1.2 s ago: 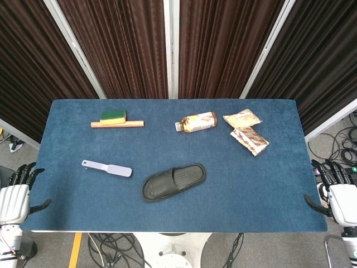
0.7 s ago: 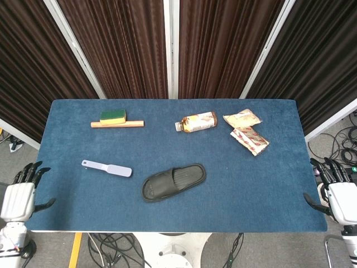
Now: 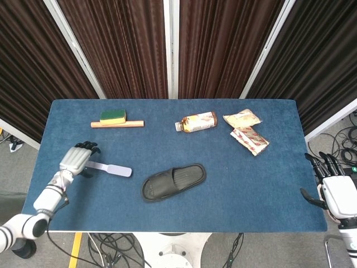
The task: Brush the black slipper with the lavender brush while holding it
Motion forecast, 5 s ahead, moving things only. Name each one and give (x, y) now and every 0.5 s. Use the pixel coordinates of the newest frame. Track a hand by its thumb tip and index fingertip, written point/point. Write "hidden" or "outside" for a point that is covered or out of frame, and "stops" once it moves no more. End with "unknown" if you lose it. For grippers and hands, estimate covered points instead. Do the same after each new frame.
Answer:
lavender brush: (108, 168) (108, 168) (108, 168) (108, 169) (109, 166) (116, 165) (132, 177) (144, 188) (147, 187) (145, 181) (141, 181)
left robot hand: (92, 176)/(100, 151) (97, 176)/(100, 159) (99, 177)/(102, 162) (100, 177)/(103, 164) (102, 172)/(104, 162) (108, 169)/(111, 160) (122, 178)/(126, 169) (134, 184)/(139, 176) (137, 184)/(142, 176) (135, 177)/(140, 168) (131, 175)/(137, 166)
right robot hand: (301, 189)/(305, 154) (302, 189)/(306, 154) (302, 190)/(307, 155) (305, 190)/(310, 155) (303, 190)/(308, 156) (285, 191)/(283, 157) (241, 190)/(225, 160) (207, 188)/(185, 162) (202, 186)/(182, 164) stops

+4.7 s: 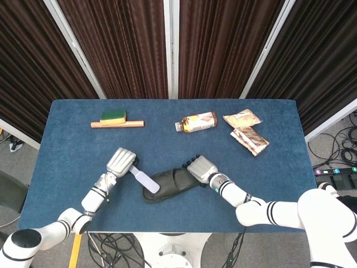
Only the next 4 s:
lavender brush: (142, 177) (140, 185) (149, 183) (139, 168) (147, 187) (141, 170) (126, 169) (137, 164) (134, 161)
left robot hand: (132, 170)/(138, 162) (131, 179)/(137, 169) (140, 176)/(145, 167) (129, 169)/(134, 159) (138, 182)/(143, 174) (131, 167)/(136, 158) (117, 169)/(120, 159) (134, 166)/(127, 141) (101, 169)/(104, 135)
right robot hand: (201, 186)/(182, 166) (201, 186)/(182, 166) (200, 186)/(181, 167) (199, 186)/(180, 167) (199, 186)/(180, 167) (200, 187)/(180, 165) (207, 182)/(185, 154) (240, 169)/(225, 134) (268, 173)/(262, 135)

